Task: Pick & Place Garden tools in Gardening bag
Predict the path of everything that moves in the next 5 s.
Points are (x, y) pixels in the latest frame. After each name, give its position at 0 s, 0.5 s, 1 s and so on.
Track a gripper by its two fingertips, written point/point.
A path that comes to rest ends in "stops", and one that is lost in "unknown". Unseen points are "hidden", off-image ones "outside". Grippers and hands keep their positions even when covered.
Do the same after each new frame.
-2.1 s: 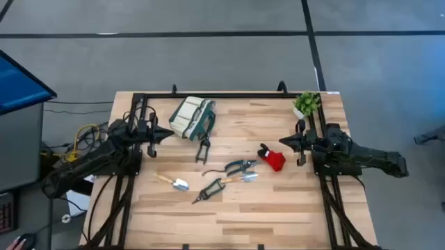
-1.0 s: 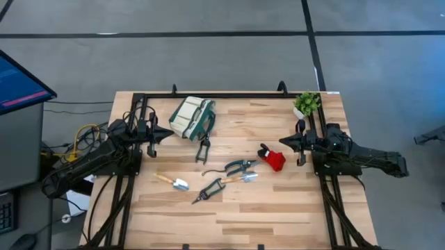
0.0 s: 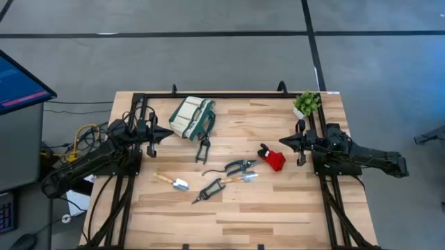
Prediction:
robot's left gripper: (174, 132)/(174, 132) (174, 132)/(174, 132) (174, 131)/(174, 132) (174, 131)/(174, 131) (182, 122)/(182, 122) (196, 116)/(196, 116) (204, 113)/(205, 113) (202, 113)/(204, 115) (196, 112)/(202, 117) (198, 116)/(204, 120) (202, 114)/(207, 118)

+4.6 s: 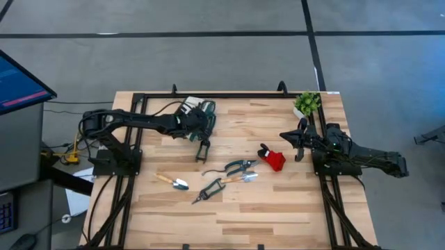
robot's left gripper: (198, 117)/(204, 122) (203, 112)/(208, 117) (217, 125)/(220, 129) (215, 126)/(219, 129) (210, 121)/(212, 122) (212, 131)/(212, 132) (211, 132)/(211, 133) (208, 135)/(206, 138) (209, 130)/(205, 139) (208, 129)/(205, 136) (202, 124)/(199, 131)

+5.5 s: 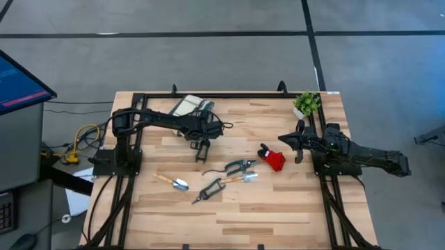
cream and green gardening bag: (191, 116) (193, 119) (220, 125) (198, 106) (206, 113) (202, 111) stops
robot's left gripper: (201, 127)/(201, 129) (208, 123)/(208, 123) (216, 104)/(216, 104) (213, 93)/(213, 93) (206, 104)/(206, 104) (203, 103)/(203, 103) (199, 99)/(200, 99) (198, 98)/(200, 100) (182, 80)/(187, 85) (183, 92)/(186, 96) (191, 108)/(192, 111)

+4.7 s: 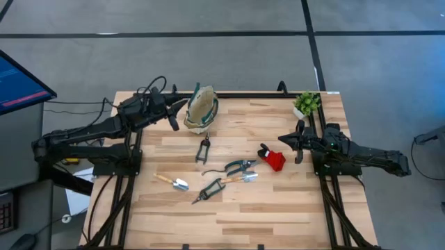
robot's left gripper: (187, 97)/(188, 101) (193, 117)/(194, 119) (203, 145)/(203, 146) (212, 159)/(212, 159) (210, 161)/(210, 162) (205, 158)/(205, 158) (200, 156)/(201, 156) (195, 150)/(200, 154) stops

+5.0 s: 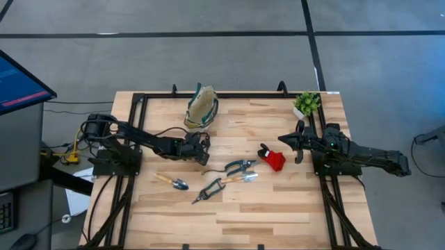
dark green pruning shears: (204, 149) (204, 149) (204, 149) (204, 149) (204, 149) (204, 149) (204, 150) (205, 152) (208, 148) (210, 128) (209, 105)
robot's left gripper: (197, 149)/(203, 152) (198, 149)/(204, 152) (200, 150)/(205, 153) (200, 151)/(205, 154) (198, 152)/(203, 155) (198, 153)/(201, 154) (199, 154)/(200, 154) (199, 155)/(199, 155) (202, 157)/(203, 158) (207, 116)/(208, 117) (202, 102)/(203, 103)

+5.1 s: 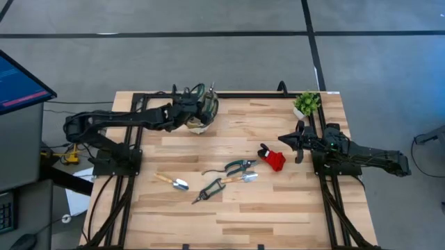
robot's left gripper: (202, 103)/(203, 103) (197, 102)/(198, 102) (196, 103)/(197, 103) (198, 108)/(198, 108) (198, 110)/(199, 110) (199, 111)/(200, 111) (198, 109)/(201, 111) (199, 105)/(202, 107) (193, 113)/(193, 113) (189, 126)/(189, 126) (193, 120)/(194, 121)

